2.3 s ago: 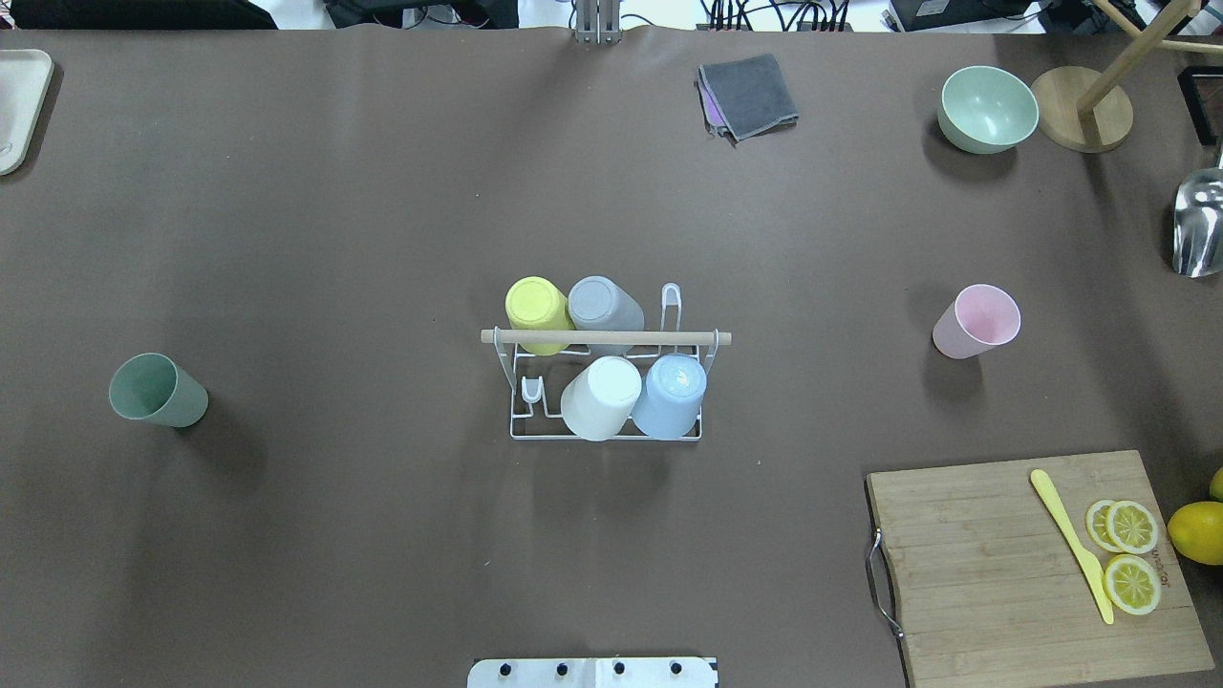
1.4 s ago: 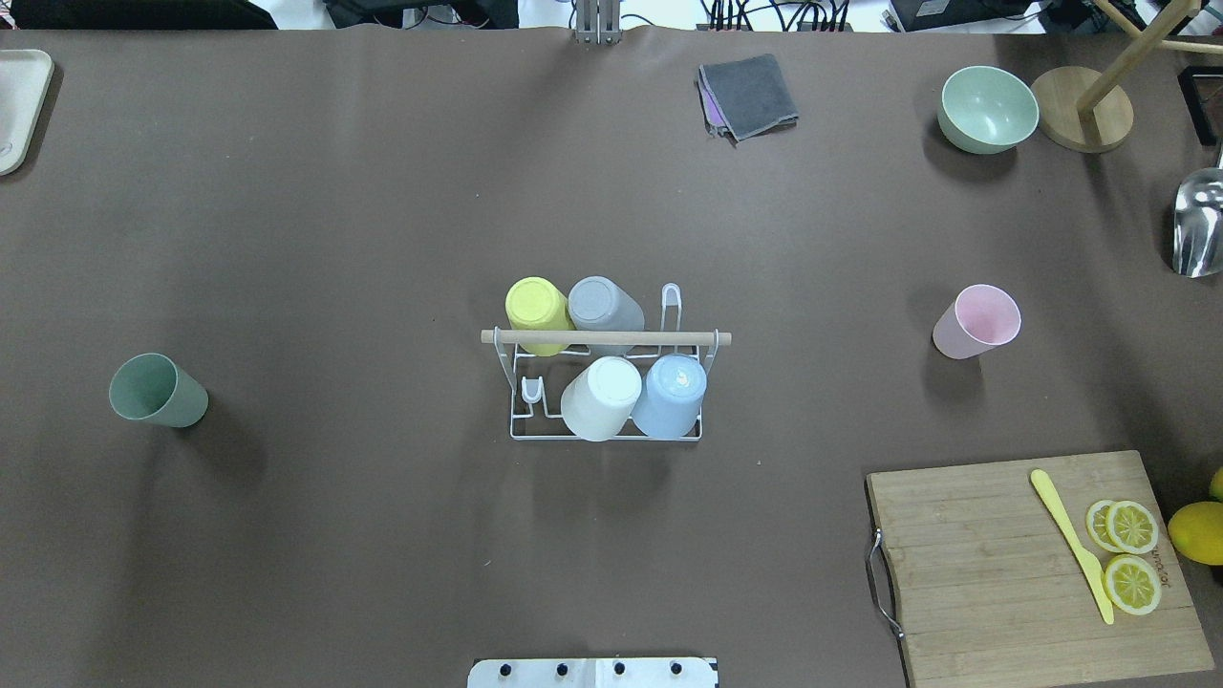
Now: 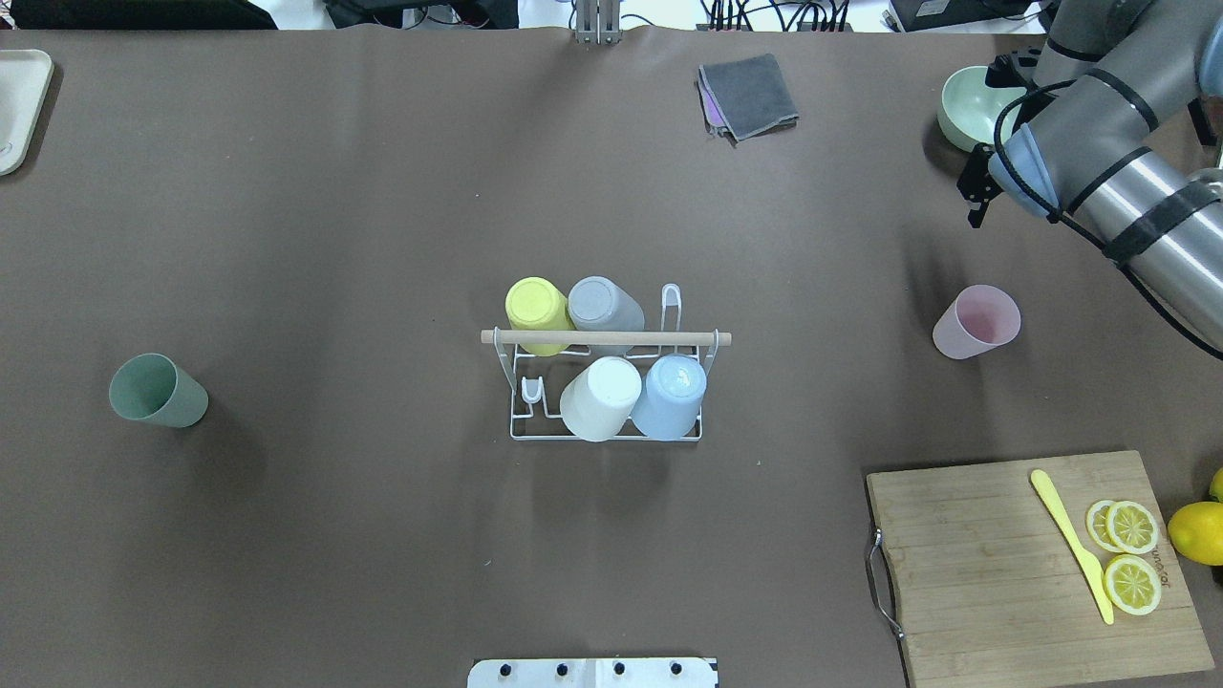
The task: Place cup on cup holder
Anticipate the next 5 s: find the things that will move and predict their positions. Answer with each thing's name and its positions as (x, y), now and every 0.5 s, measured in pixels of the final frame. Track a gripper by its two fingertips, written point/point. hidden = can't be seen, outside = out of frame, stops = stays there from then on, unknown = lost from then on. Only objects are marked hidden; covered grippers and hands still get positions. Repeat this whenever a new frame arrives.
pink cup: (976, 321) (976, 321) (976, 321) (976, 321) (976, 321) (976, 321) (980, 315) (992, 293) (1003, 271) (996, 222) (962, 174)
robot's left gripper: outside outside outside outside outside/(52, 166) (60, 216)/(138, 221) (116, 259)/(191, 263) (125, 310)/(197, 317) (124, 337)/(196, 344) (123, 358)/(195, 365) (126, 378)/(197, 384)
robot's right gripper: (977, 222)/(1050, 217) (959, 248)/(1026, 245) (948, 272)/(1012, 271) (933, 295)/(998, 297) (933, 307)/(1000, 308) (932, 315)/(999, 317) (939, 327)/(1000, 329) (947, 330)/(997, 331) (963, 277)/(1011, 280) (966, 228)/(1002, 232) (930, 171)/(950, 180)

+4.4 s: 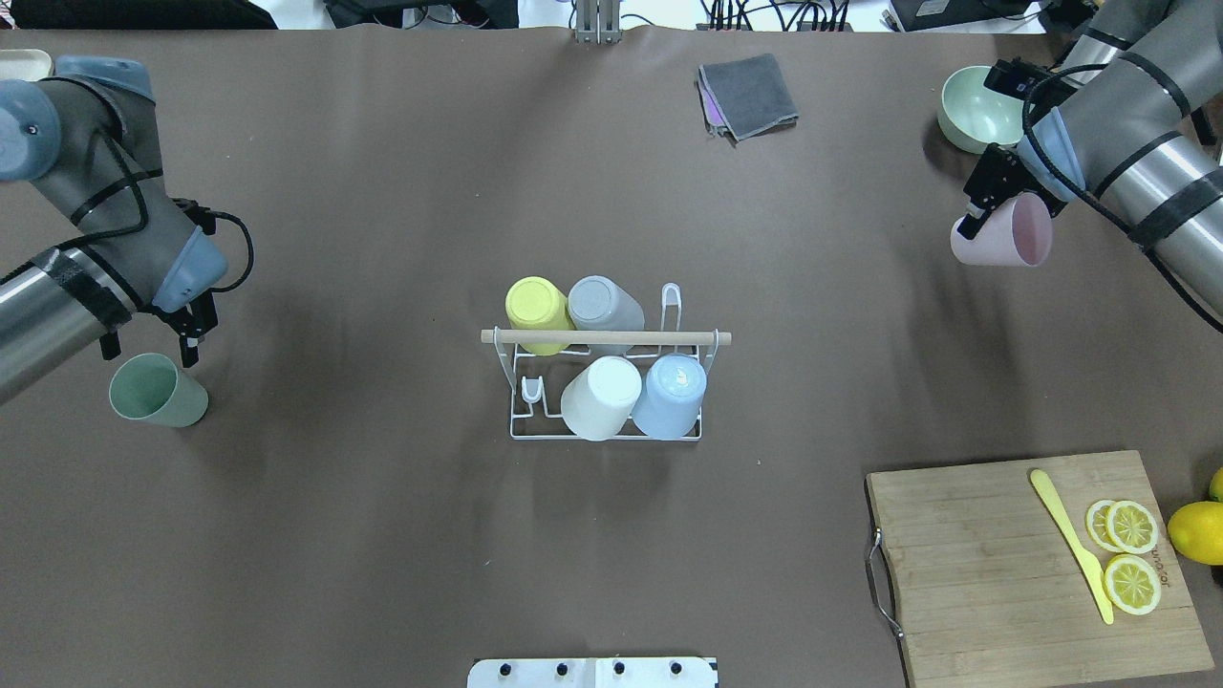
pink cup: (1001, 229) (967, 181) (943, 134) (943, 94) (929, 76) (886, 106) (827, 143) (749, 179) (698, 223) (671, 251) (670, 272)
green cup: (159, 392) (146, 395) (135, 402) (120, 397) (88, 338) (68, 229) (92, 143) (118, 57) (141, 2) hidden hidden
robot's left gripper: (122, 356)/(194, 364) (128, 373)/(199, 379) (114, 412)/(182, 418) (123, 422)/(177, 426) (84, 357)/(141, 356) (64, 230)/(116, 226) (101, 141)/(148, 134) (125, 38)/(172, 27) outside outside outside/(396, 5)
robot's right gripper: (965, 234)/(1003, 239) (936, 180)/(959, 187) (918, 125)/(917, 139) (948, 75)/(913, 75) (934, 82)/(895, 55) (882, 129)/(851, 82) (821, 169)/(794, 115) (748, 206)/(721, 150) (696, 255)/(670, 199) (672, 278)/(646, 224) (681, 293)/(647, 225)

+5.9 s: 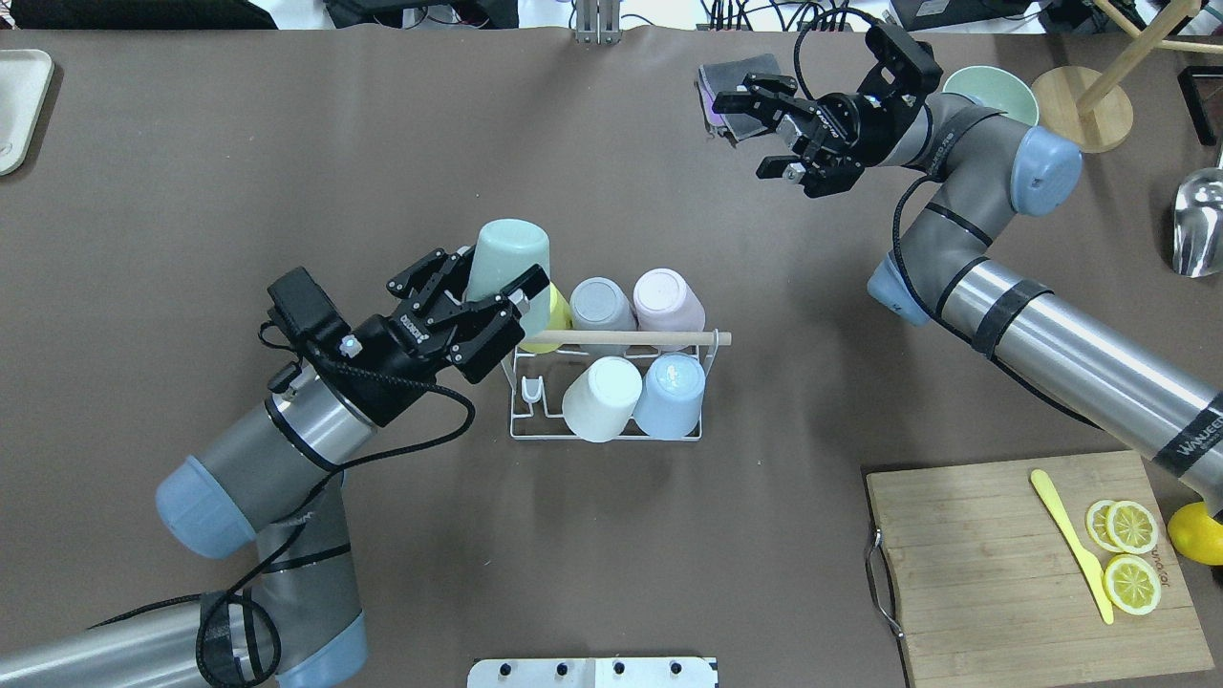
green cup: (508, 269) (524, 343) (524, 366) (520, 365) (524, 378) (528, 390) stops
robot's left gripper: (505, 243)/(542, 273) (521, 312)/(558, 345) (518, 333)/(556, 365) (511, 328)/(549, 359) (509, 327)/(547, 358) (482, 305)/(536, 346) (465, 279)/(524, 320) (397, 165)/(467, 201) (249, 52)/(329, 78) (69, 1)/(151, 21) outside/(34, 88)
robot's right gripper: (751, 170)/(713, 110) (767, 80)/(731, 84) (740, 50)/(734, 99) (804, 94)/(823, 141) (893, 177)/(917, 205) (976, 277)/(998, 283) (1067, 304)/(1104, 291) (1199, 272)/outside outside outside outside

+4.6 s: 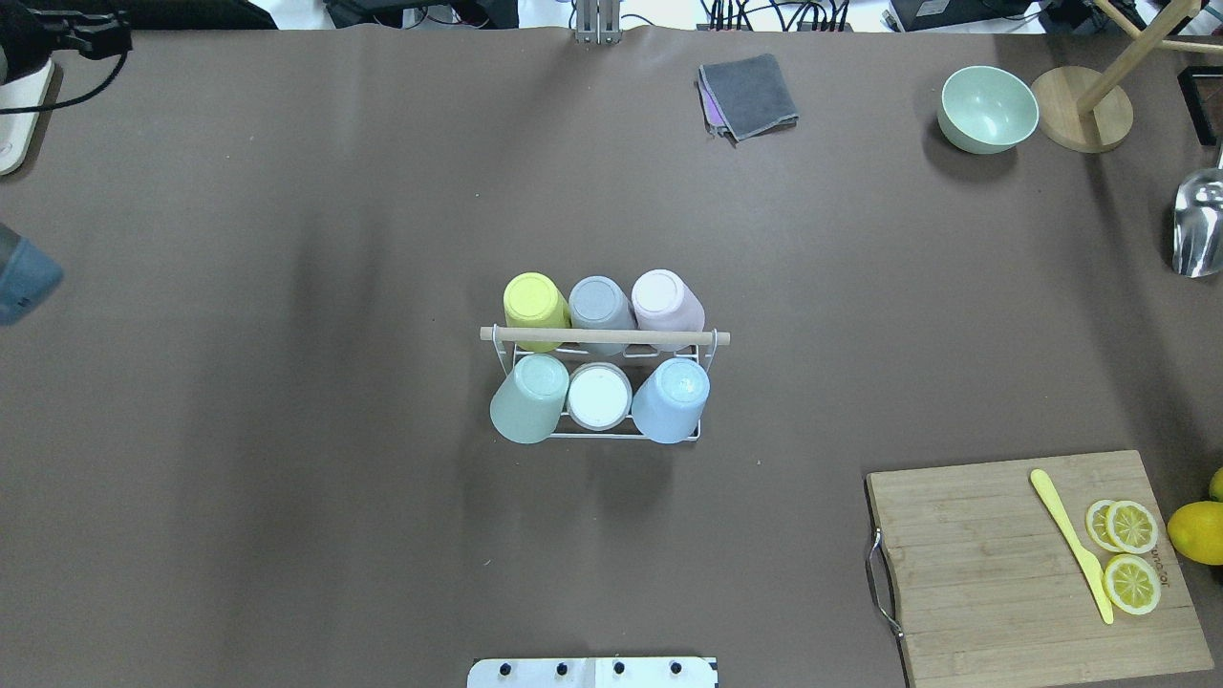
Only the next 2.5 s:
robot's left gripper: (46, 5)/(128, 25) outside/(21, 102) outside outside outside outside

